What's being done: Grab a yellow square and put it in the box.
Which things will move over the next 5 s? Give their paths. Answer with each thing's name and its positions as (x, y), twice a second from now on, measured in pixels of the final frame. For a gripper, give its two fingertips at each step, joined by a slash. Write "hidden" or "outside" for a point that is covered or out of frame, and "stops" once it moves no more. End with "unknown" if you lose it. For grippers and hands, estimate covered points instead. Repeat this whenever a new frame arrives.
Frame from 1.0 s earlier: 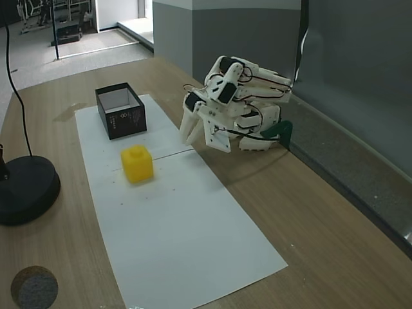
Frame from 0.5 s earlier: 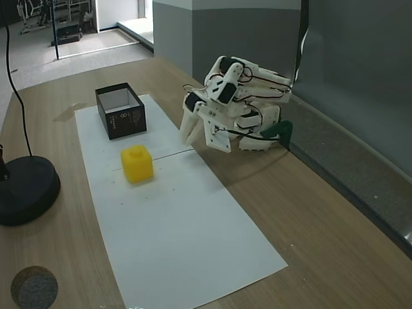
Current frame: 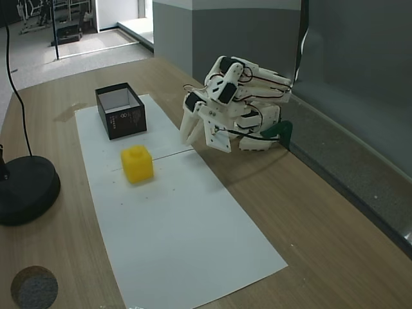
yellow block: (137, 164) (137, 164) (137, 164) (138, 164) (140, 163) (124, 81) (120, 63) (121, 85) (119, 97) (116, 108) (115, 110)
gripper: (185, 145)/(185, 145) (168, 132)/(167, 131) (159, 103)/(139, 80) (156, 138)/(122, 145) (155, 162)/(129, 171) (114, 94)/(99, 91) (126, 62)/(116, 57) (127, 95)/(117, 92) (124, 92)/(104, 87) (142, 32)/(142, 32) (185, 58)/(185, 58)

